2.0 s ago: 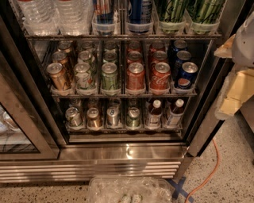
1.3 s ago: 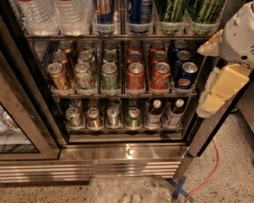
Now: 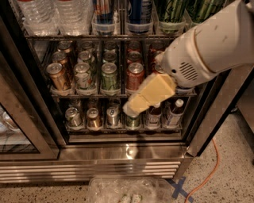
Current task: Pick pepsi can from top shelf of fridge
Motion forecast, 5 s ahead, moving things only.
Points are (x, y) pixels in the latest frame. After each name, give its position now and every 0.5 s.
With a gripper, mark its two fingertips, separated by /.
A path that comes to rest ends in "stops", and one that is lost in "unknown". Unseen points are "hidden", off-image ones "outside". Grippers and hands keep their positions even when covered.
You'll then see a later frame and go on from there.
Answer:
robot gripper with yellow fingers: (126, 111)/(156, 58) (105, 105)/(143, 56) (97, 102)/(139, 57) (76, 97)/(128, 65) (54, 93)/(116, 74) (78, 78)/(146, 68) (94, 53)/(167, 47) (92, 56)/(165, 49) (100, 64)/(174, 51) (108, 67)/(184, 49) (102, 54)/(175, 35)

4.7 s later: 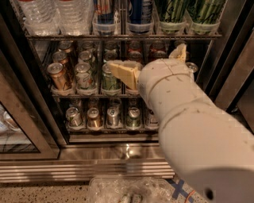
robot gripper with yellow fingers: (108, 64)/(184, 44) (99, 49)/(171, 31) (95, 40)/(165, 23) (94, 35)/(163, 19) (100, 28)/(163, 14) (108, 21)/(164, 11) (116, 13)/(165, 7) (116, 13)/(163, 6) (115, 13)/(161, 6) (116, 13)/(160, 6) (117, 12)/(162, 5)

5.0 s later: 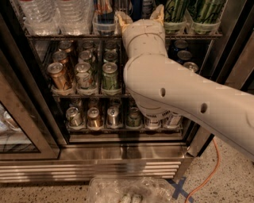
blue pepsi can: (140, 11) (140, 11) (140, 11) (140, 10) (141, 7) (141, 4) (140, 2) (137, 12) (138, 23) (137, 24) (128, 34)
robot gripper with yellow fingers: (117, 12)/(162, 5) (113, 5)/(160, 0) (114, 1)/(159, 0) (122, 0)/(156, 0) (125, 0)/(156, 0) (124, 0)/(156, 0) (121, 0)/(155, 0) (117, 4)/(153, 3) (117, 15)/(153, 12) (117, 17)/(152, 13) (108, 27)/(143, 23)

